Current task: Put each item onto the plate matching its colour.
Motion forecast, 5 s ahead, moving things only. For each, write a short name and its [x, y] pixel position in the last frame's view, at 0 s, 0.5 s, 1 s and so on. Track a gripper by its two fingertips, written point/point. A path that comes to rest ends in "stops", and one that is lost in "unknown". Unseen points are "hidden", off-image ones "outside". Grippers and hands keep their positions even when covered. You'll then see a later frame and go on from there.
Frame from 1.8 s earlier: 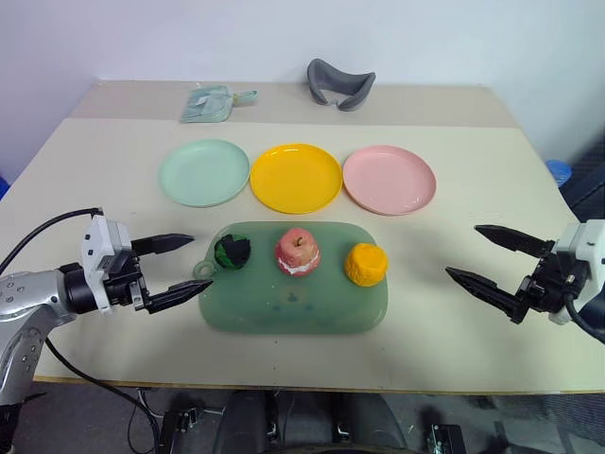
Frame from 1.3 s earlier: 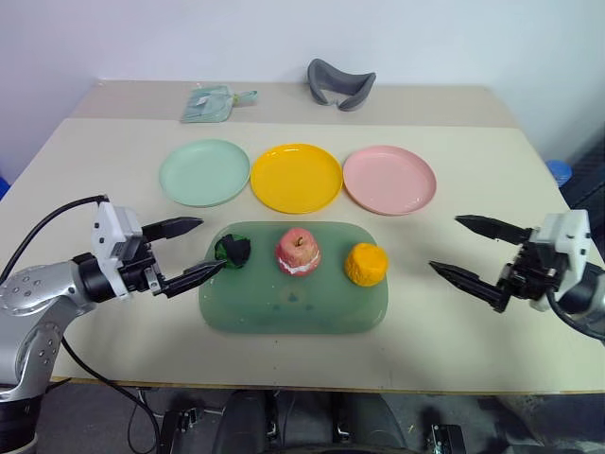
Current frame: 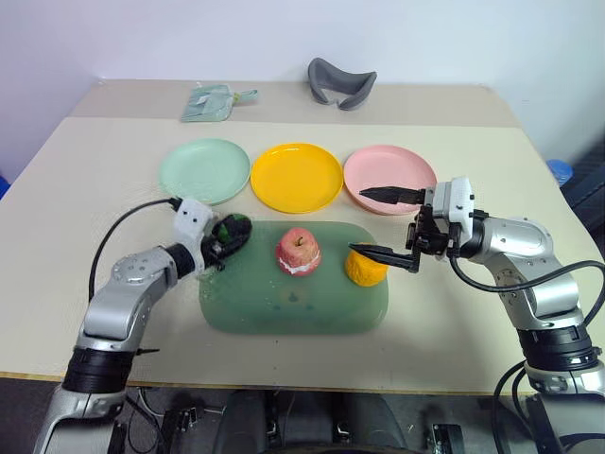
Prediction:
green and black cake: [233, 230] [211, 189] [197, 167] stops
pink apple-shaped cake: [297, 252] [297, 252] [297, 252] [296, 252] [295, 252] [298, 252] [299, 256] [299, 262] stops
left gripper: [230, 218]/[251, 234] [206, 177]/[227, 190] [185, 155]/[209, 166] [210, 176]/[235, 199] [228, 206]/[249, 243] [220, 248]/[228, 299] [220, 249]/[229, 302] [221, 242]/[233, 293] [222, 236]/[236, 284] stops
right gripper: [358, 192]/[348, 245] [359, 175]/[343, 226] [359, 160]/[337, 207] [345, 182]/[326, 228] [325, 202]/[309, 246] [298, 215]/[282, 257] [291, 227]/[281, 254] [290, 227]/[285, 241] [304, 212]/[290, 247] [308, 226]/[295, 265] [301, 237]/[293, 273]

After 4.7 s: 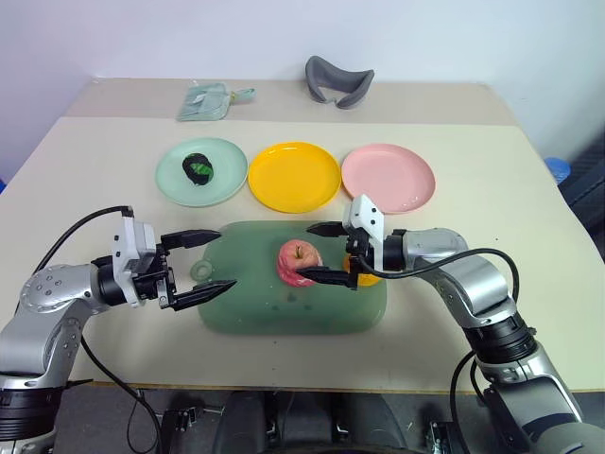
pink apple-shaped cake: [300, 263] [298, 265] [298, 253] [293, 249] [291, 249] [289, 250] [296, 228] [316, 174] [377, 160] [395, 165] [398, 167]
left gripper: [222, 234]/[237, 281] [225, 236]/[239, 282] [228, 217]/[250, 258] [226, 215]/[251, 252] [217, 228]/[240, 266] [214, 235]/[236, 275] [217, 234]/[239, 273] [220, 227]/[244, 265] [242, 202]/[273, 235] [253, 204]/[283, 237] [266, 236]/[285, 278]
right gripper: [305, 230]/[294, 270] [299, 241]/[293, 275] [339, 149]/[319, 172] [351, 139]/[327, 162] [322, 194]/[305, 226] [297, 225]/[286, 263] [302, 205]/[289, 241] [328, 153]/[307, 181] [387, 145]/[364, 157] [408, 131]/[376, 149] [388, 196]/[366, 226]

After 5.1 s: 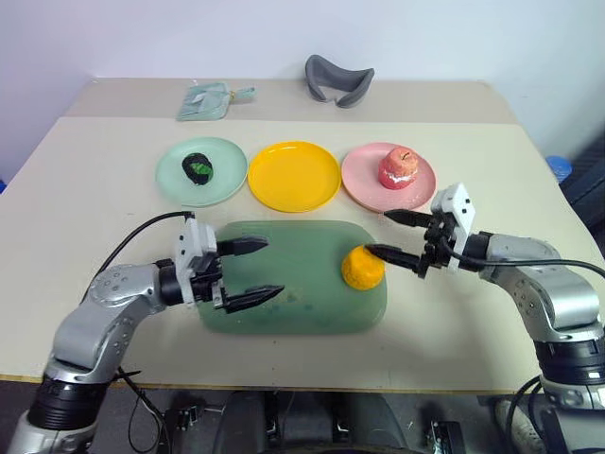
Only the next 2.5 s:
yellow cake: [363, 268] [364, 268] [359, 258] [310, 165] [292, 182] [296, 182]
left gripper: [269, 243]/[285, 288] [265, 255]/[271, 307] [265, 244]/[276, 293] [233, 201]/[267, 229] [216, 195]/[256, 215] [181, 200]/[220, 225]
right gripper: [383, 213]/[364, 246] [371, 243]/[356, 279] [362, 239]/[348, 268] [321, 149]/[298, 170] [315, 149]/[287, 168] [400, 195]/[373, 224]

